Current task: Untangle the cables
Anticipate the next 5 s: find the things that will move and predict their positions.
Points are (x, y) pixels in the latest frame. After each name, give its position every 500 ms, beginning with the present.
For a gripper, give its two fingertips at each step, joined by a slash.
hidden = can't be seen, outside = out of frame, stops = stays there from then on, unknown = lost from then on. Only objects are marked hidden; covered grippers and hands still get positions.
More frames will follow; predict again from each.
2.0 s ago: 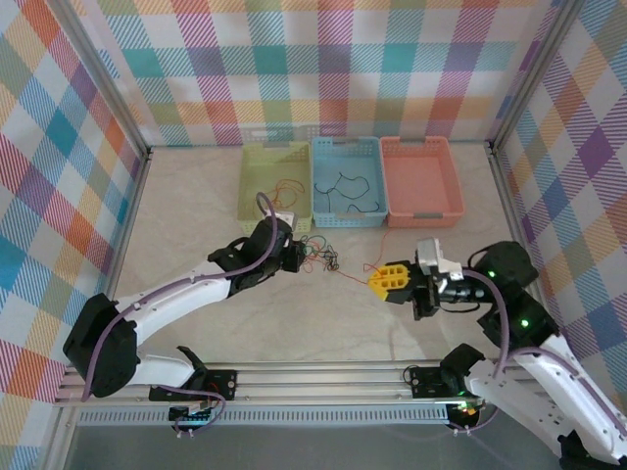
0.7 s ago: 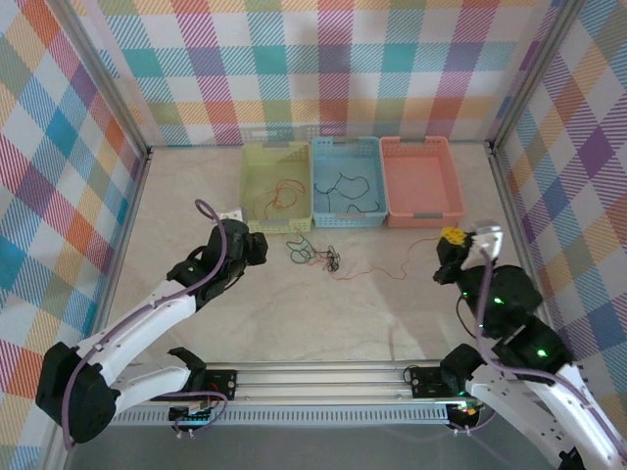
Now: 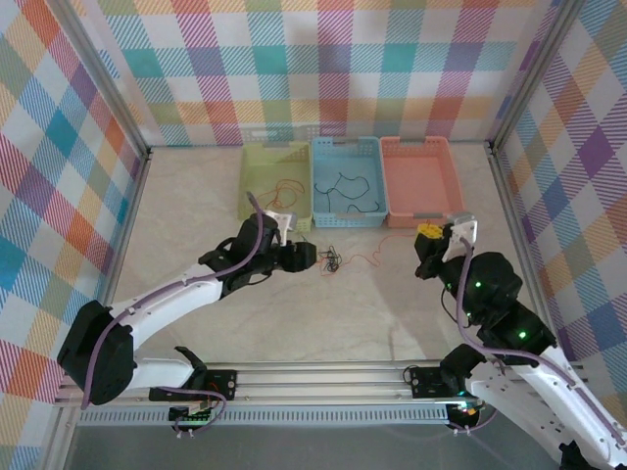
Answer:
orange cable: (357, 255) (353, 244) (349, 233) (344, 225) (329, 217) (312, 212) (308, 204) (307, 193) (297, 172) (291, 166) (280, 160)
green cable: (301, 251) (301, 251) (301, 251) (301, 251) (301, 252) (295, 252) (293, 255) (288, 264) (287, 277) (291, 286) (292, 288)
robot's left gripper: (300, 250)/(316, 252) (344, 235)/(357, 249) (349, 223)/(363, 244) (350, 223)/(350, 223) (333, 198)/(333, 199) (313, 176)/(313, 176) (307, 167)/(308, 167) (308, 158)/(309, 158) (299, 126)/(299, 126) (282, 113)/(282, 113) (270, 94)/(270, 94)
robot's right gripper: (417, 227)/(418, 226) (402, 204)/(402, 203) (392, 199)/(392, 199) (394, 203)/(395, 203) (381, 201)/(395, 199) (350, 231)/(361, 223) (308, 276)/(311, 248) (286, 258)/(289, 232) (276, 262)/(277, 252) (278, 258)/(280, 250) (298, 254)/(306, 236)

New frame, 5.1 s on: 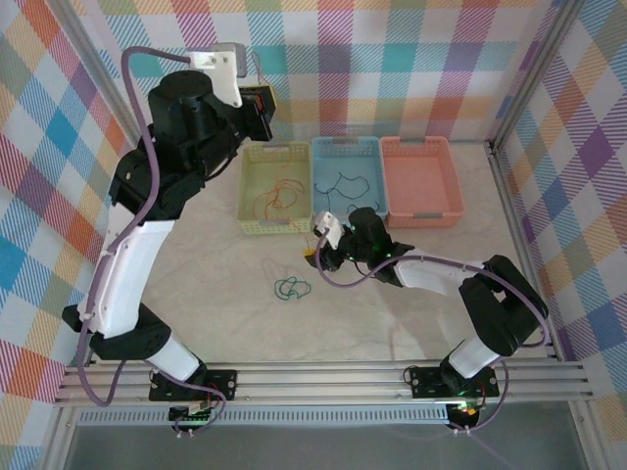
orange cable: (277, 159) (254, 132) (285, 178) (278, 189) (275, 187) stops
black cable: hidden (330, 258) (330, 258) (330, 258) (330, 258) (330, 258) (330, 258) (330, 258) (330, 260) (314, 258) (306, 261)
robot's left gripper: (266, 88)/(267, 88) (256, 63)/(257, 63) (274, 112)/(274, 112) (272, 161)/(274, 160) (263, 174)/(279, 170) (273, 226)/(289, 222) (271, 242)/(285, 239) (271, 241)/(285, 239) (269, 242)/(284, 240) (272, 244)/(286, 241) (286, 249)/(303, 250)
robot's right gripper: (304, 253)/(315, 234) (327, 251)/(343, 237) (326, 251)/(342, 237) (326, 252)/(341, 237) (327, 251)/(343, 237) (332, 247)/(346, 236) (332, 250)/(345, 240) (336, 257)/(344, 251) (337, 259)/(341, 256) (327, 255)/(327, 255) (314, 255)/(315, 254)

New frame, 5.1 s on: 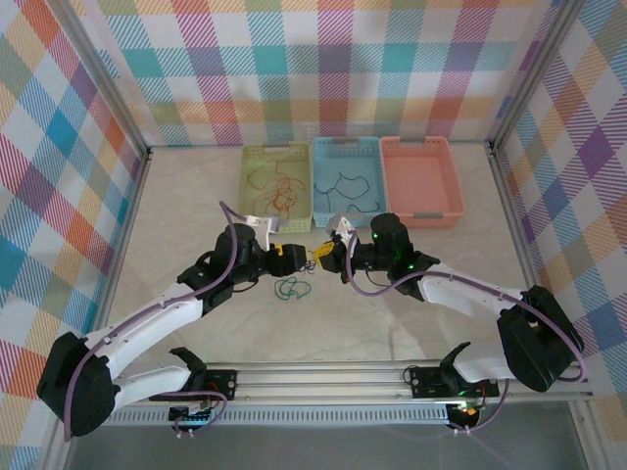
black cable: (305, 261) (304, 262) (303, 261) (300, 268) (304, 272) (314, 274) (314, 274) (312, 274) (312, 272) stops
robot's left gripper: (289, 250)/(307, 251) (294, 252)/(309, 254) (287, 251)/(304, 252) (279, 251)/(297, 252) (266, 240)/(284, 241) (286, 249)/(303, 253) (297, 254)/(311, 258) (304, 255)/(305, 255) (302, 248)/(303, 249) (306, 240)/(307, 241) (317, 246)/(317, 246)

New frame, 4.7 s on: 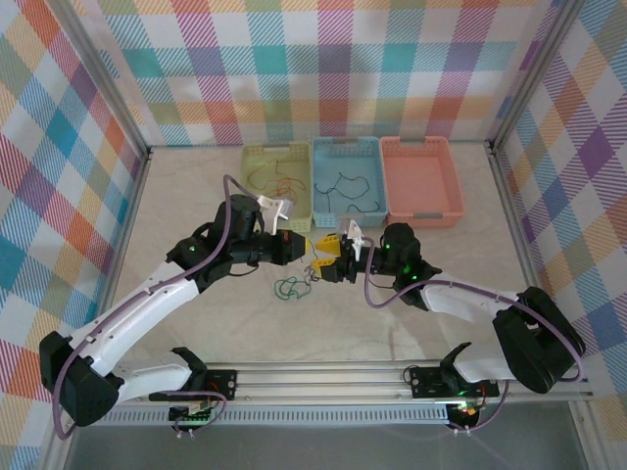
black cable: (311, 268) (315, 266) (319, 237) (323, 218) (313, 241) (322, 242) (315, 252) (315, 245) (304, 238) (289, 231) (281, 229)
robot's left gripper: (309, 245)/(309, 245) (326, 245)/(327, 245) (331, 195)/(331, 195) (320, 172)/(321, 172) (318, 200)/(318, 200) (317, 208)/(318, 208) (317, 209)/(318, 209) (315, 209)/(316, 209) (258, 207)/(259, 207) (207, 220)/(207, 220) (189, 226)/(189, 226)
robot's right gripper: (312, 263)/(316, 247) (312, 257)/(315, 251) (310, 259)/(313, 251) (310, 262)/(315, 250) (319, 262)/(325, 240) (323, 264)/(329, 245) (322, 267)/(326, 253) (324, 263)/(324, 262) (332, 258)/(333, 257) (354, 239)/(355, 238) (364, 233)/(364, 233)

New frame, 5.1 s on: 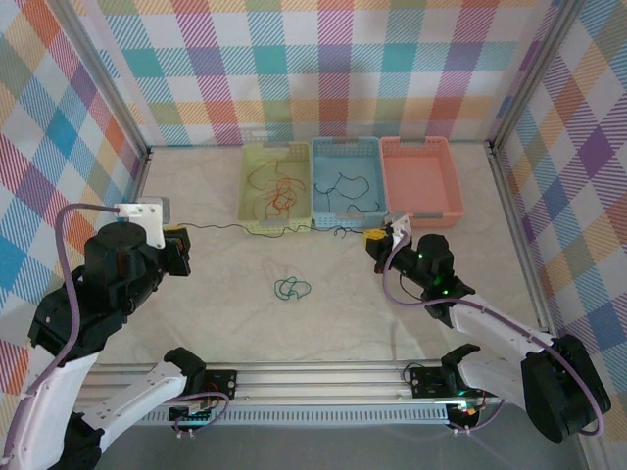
black cable: (280, 229) (292, 244) (303, 260) (315, 275) (315, 275) (315, 275) (315, 275) (313, 275) (310, 273) (307, 272) (307, 267)
robot's left gripper: (183, 227)/(184, 227) (170, 241)/(171, 241) (206, 283)/(223, 282) (255, 268)/(274, 269) (298, 253)/(315, 263) (313, 255)/(326, 266) (319, 262)/(331, 274) (327, 266)/(336, 274) (328, 263)/(328, 263) (315, 256)/(315, 256) (310, 240)/(310, 240)
robot's right gripper: (366, 234)/(366, 233) (359, 238)/(360, 238) (356, 237)/(356, 237) (353, 240)/(353, 239) (352, 242)/(352, 241) (352, 241)/(352, 241) (353, 241)/(353, 240) (354, 241)/(354, 240) (358, 236)/(358, 236) (354, 244)/(366, 229) (352, 248)/(366, 230)

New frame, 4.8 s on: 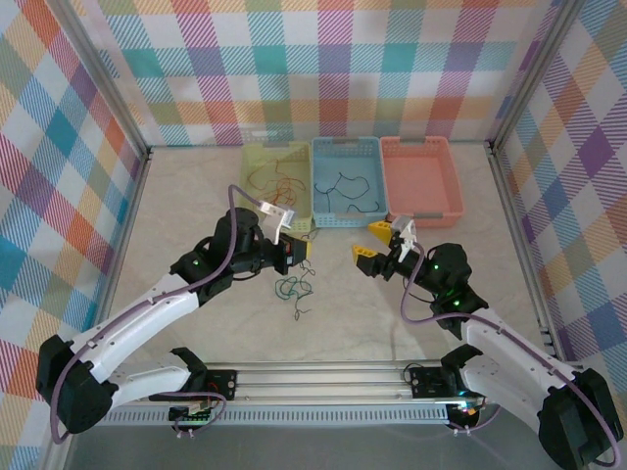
black cable: (305, 271) (310, 260) (307, 268) (318, 276) (319, 283) (318, 280) (305, 246) (315, 204) (329, 184) (338, 180) (348, 191)
robot's left gripper: (310, 245)/(311, 245) (310, 239)/(310, 239) (309, 249)/(309, 249) (316, 258)/(316, 259) (321, 266)/(321, 267) (319, 260)/(319, 260) (292, 232)/(292, 232) (312, 164)/(313, 164) (330, 118)/(330, 118) (344, 148)/(346, 148) (328, 150)/(343, 149)
robot's right gripper: (353, 246)/(368, 228) (351, 250)/(362, 233) (343, 265)/(348, 249) (334, 266)/(341, 248) (319, 270)/(326, 250) (318, 254)/(322, 248) (329, 245)/(337, 237) (363, 235)/(383, 231) (369, 235)/(389, 232) (368, 236)/(388, 233) (359, 238)/(377, 235)

